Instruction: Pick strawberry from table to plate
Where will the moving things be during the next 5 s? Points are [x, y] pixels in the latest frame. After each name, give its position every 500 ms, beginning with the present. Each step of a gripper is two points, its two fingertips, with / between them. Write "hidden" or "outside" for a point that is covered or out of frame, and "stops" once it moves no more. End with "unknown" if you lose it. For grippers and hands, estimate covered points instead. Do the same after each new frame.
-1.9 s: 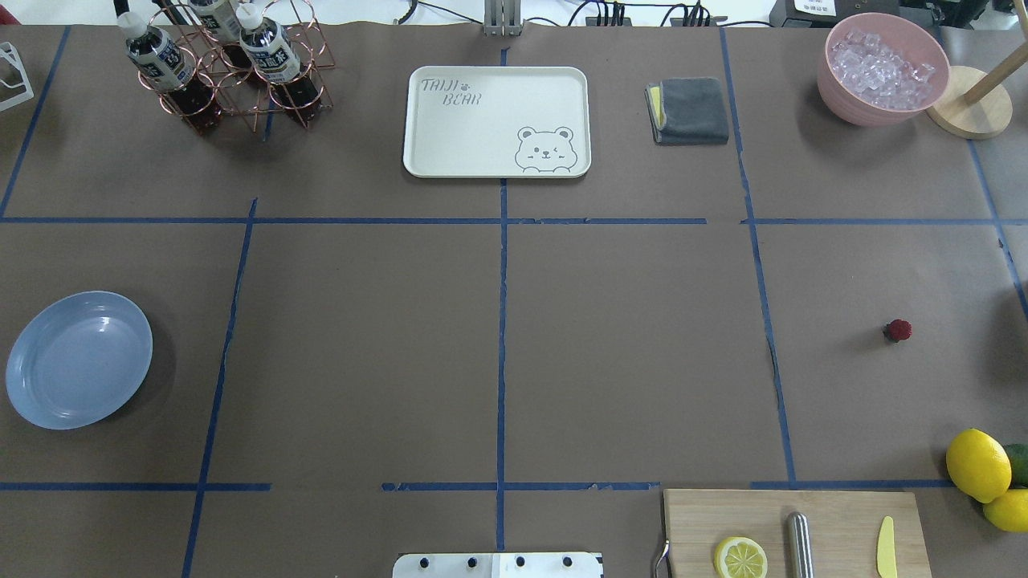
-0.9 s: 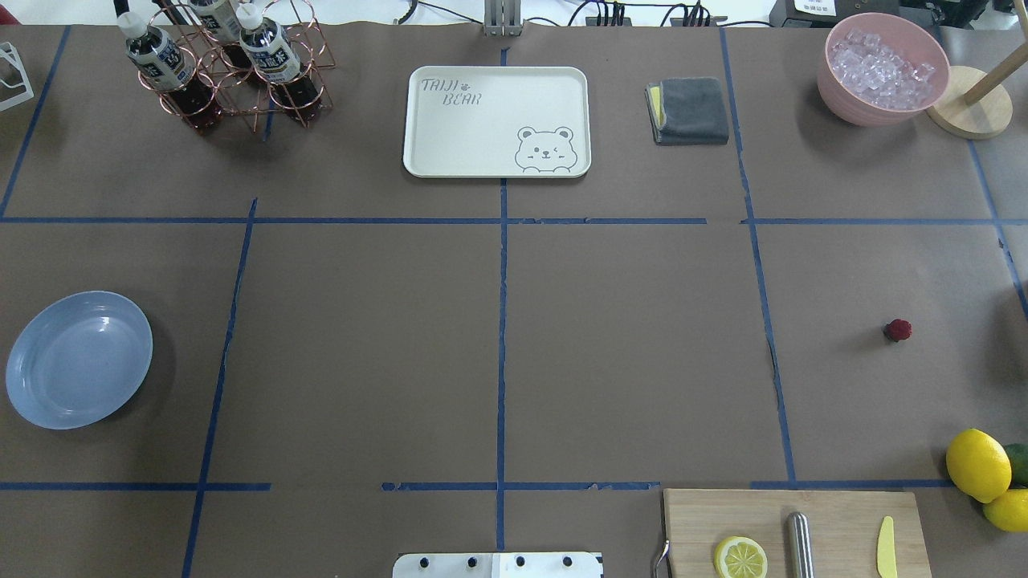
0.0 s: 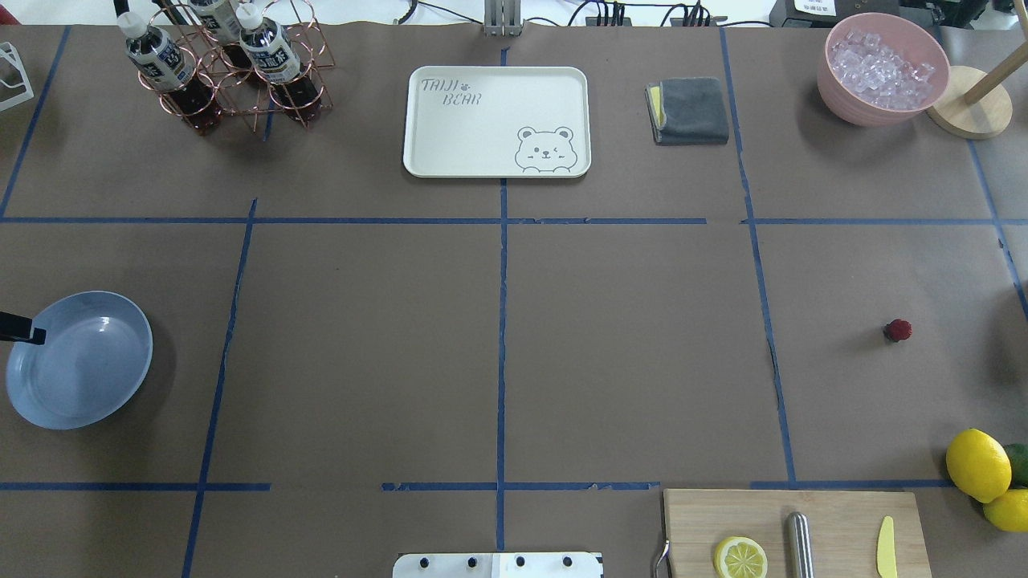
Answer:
blue plate: [79, 360] [79, 360] [85, 360] [85, 360] [86, 355] [99, 327] [167, 271] [337, 198] [487, 295] [514, 344] [498, 335]
robot's left gripper: outside/[41, 337] [14, 348]/[48, 347] [25, 349]/[41, 349] [24, 350]/[41, 350] [29, 352]/[34, 352] [34, 345]/[38, 344] [81, 253]/[84, 252] [260, 219]/[263, 217] [420, 324]/[423, 323] [449, 370]/[453, 368] [416, 350]/[435, 339]

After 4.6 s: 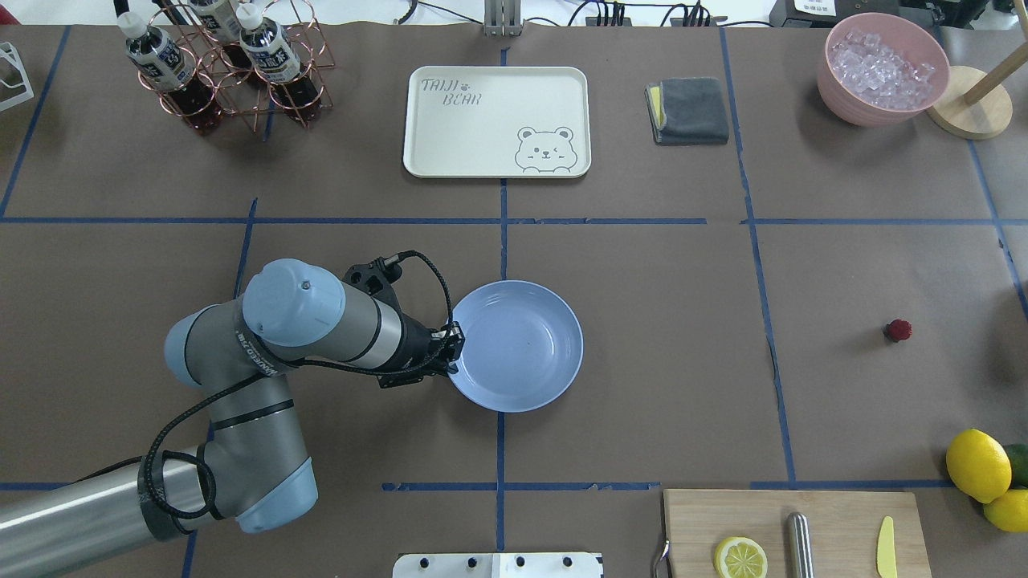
blue plate: [514, 345] [496, 334] stops
red strawberry: [898, 331] [898, 331] [898, 331] [898, 331] [898, 331] [898, 331] [898, 331] [894, 329] [830, 291] [683, 283] [554, 303]
robot's left gripper: [448, 368]/[452, 366] [409, 347]/[435, 332] [349, 302]/[406, 275] [253, 211]/[320, 194] [157, 162]/[231, 157] [149, 160]/[223, 156] [150, 160]/[224, 156] [151, 161]/[224, 157] [108, 146]/[183, 152] outside/[70, 127] outside
robot's right gripper: outside outside outside [930, 252]/[987, 252] [877, 304]/[932, 302] [869, 326]/[921, 323] [869, 333]/[909, 331] [872, 330]/[891, 328] [815, 291]/[833, 289] [658, 258]/[678, 260] [536, 307]/[558, 306]

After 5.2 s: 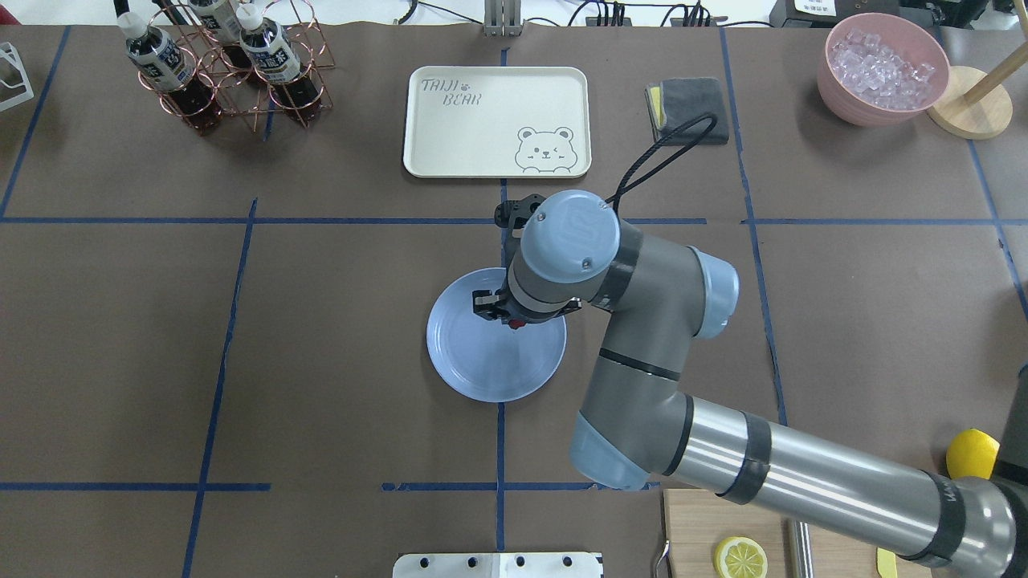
red strawberry: [516, 320] hidden [496, 331] stops
robot's right gripper: [505, 317]/[527, 316] [485, 330]/[506, 328] [464, 325]/[513, 325] [531, 268]/[595, 267] [717, 215]/[780, 202] [920, 185]/[979, 174] outside outside outside stops

